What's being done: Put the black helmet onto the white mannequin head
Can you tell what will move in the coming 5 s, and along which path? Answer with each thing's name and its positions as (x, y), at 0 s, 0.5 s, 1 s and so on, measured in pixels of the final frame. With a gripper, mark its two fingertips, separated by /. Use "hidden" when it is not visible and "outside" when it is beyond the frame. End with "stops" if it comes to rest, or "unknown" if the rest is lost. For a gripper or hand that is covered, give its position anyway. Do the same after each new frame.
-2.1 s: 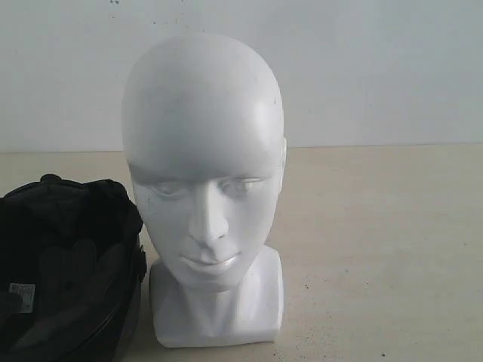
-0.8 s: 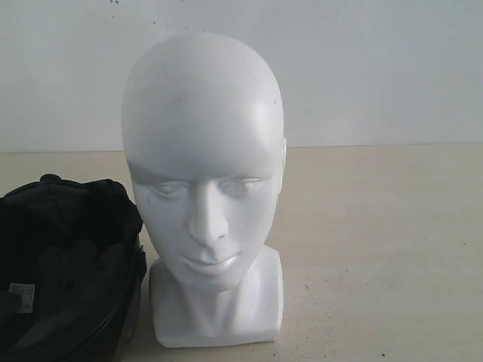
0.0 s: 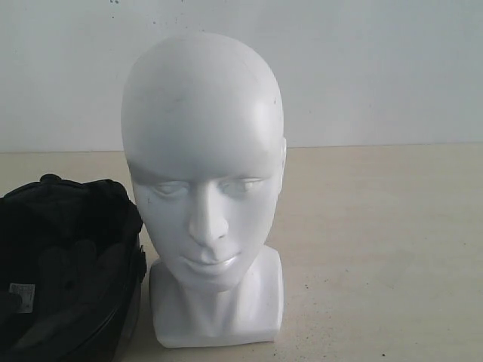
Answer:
black helmet with tinted visor: (62, 273) (56, 273) (58, 273) (61, 275) (62, 275) (62, 275) (61, 275) (56, 273) (44, 270) stops
left gripper: outside outside outside outside (96, 259)/(89, 280) (103, 272)/(110, 299) (110, 285)/(132, 318) (94, 293)/(115, 327) (70, 295)/(82, 327) (72, 299)/(85, 332) (75, 302)/(91, 335)

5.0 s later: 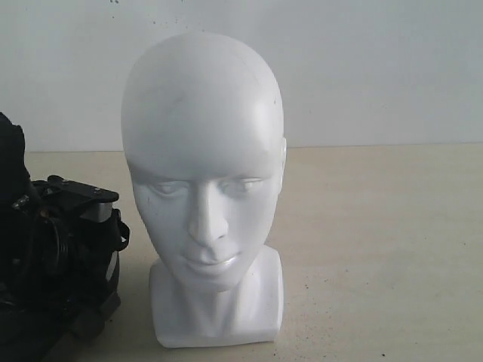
black helmet with tinted visor: (47, 270) (39, 243) (8, 23) hidden (303, 24) (301, 17) (294, 4) hidden hidden hidden (377, 8)
left gripper: (75, 302)/(91, 335) (49, 253)/(60, 281) outside outside outside outside outside outside outside outside outside

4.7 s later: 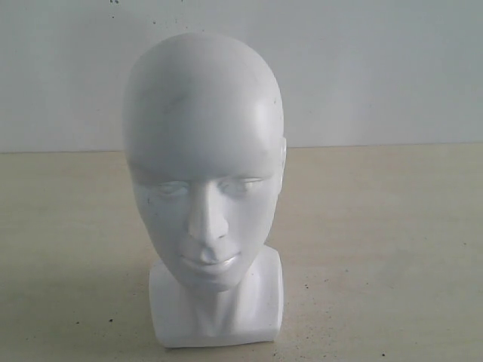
black helmet with tinted visor: hidden (377, 8) (355, 30) (332, 45) (316, 47) (299, 48) (283, 49) (274, 53) (262, 58) (254, 65) (248, 72)
left gripper: outside outside outside (204, 0)/(189, 4) (187, 0)/(174, 5) (171, 0)/(158, 5) (155, 0)/(143, 6) (148, 0)/(140, 9) (150, 3)/(145, 14) (154, 11)/(150, 26) (155, 24)/(152, 41)

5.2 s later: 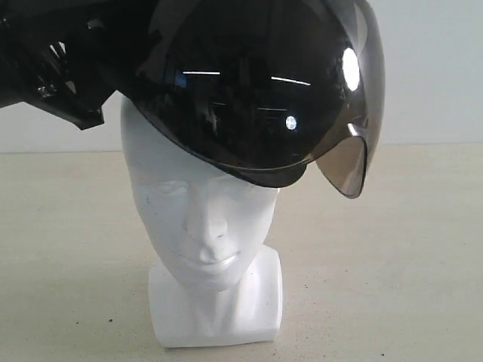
black helmet with tinted visor: (245, 75) (230, 87) (222, 94) (218, 102) (218, 113) (219, 124) stops
left gripper: (154, 29)/(151, 47) (147, 38)/(143, 60) (134, 57)/(134, 77) (120, 107)/(121, 127) (103, 206)/(103, 226) (86, 305)/(85, 326) (76, 266)/(79, 291) (40, 141)/(50, 169) (36, 33)/(40, 50) (61, 37)/(62, 54) (90, 67)/(88, 85)
right gripper: outside outside outside outside outside outside outside outside outside (430, 83)/(429, 96) (371, 81)/(371, 95)

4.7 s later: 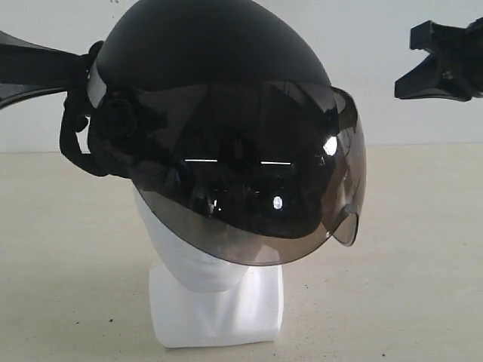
black helmet with tinted visor: (221, 127) (218, 127) (212, 125) (198, 120) (197, 120) (197, 120) (197, 120) (196, 120) (203, 124) (201, 131) (196, 139)
left gripper: (86, 62)/(85, 80) (93, 71)/(90, 88) (95, 79)/(91, 96) (83, 82)/(79, 102) (81, 68)/(81, 88) (76, 29)/(78, 45) (65, 4)/(66, 18) (88, 25)/(89, 51) (96, 63)/(99, 90) (95, 63)/(96, 91) (92, 57)/(93, 85)
right gripper: (395, 83)/(395, 96) (355, 80)/(355, 94) (321, 74)/(322, 89) (315, 60)/(316, 78) (325, 54)/(326, 73) (322, 39)/(324, 58) (276, 5)/(277, 24) (254, 11)/(255, 32) (250, 43)/(252, 66) (249, 78)/(251, 103) (249, 112)/(251, 138)

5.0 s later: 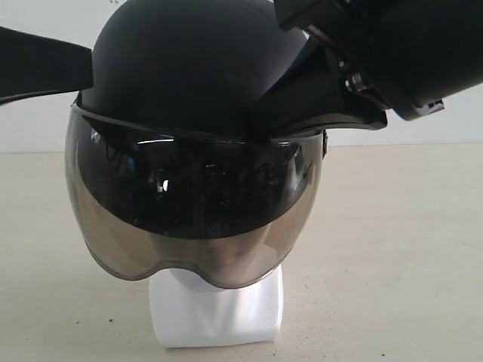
left gripper: (92, 54)/(93, 83) (97, 88)/(97, 116) (99, 124)/(100, 151) (99, 161)/(100, 188) outside outside outside outside outside outside outside
right gripper: (249, 112)/(251, 137) (252, 117)/(255, 144) (258, 127)/(263, 154) (269, 142)/(275, 167) outside outside outside outside outside outside outside

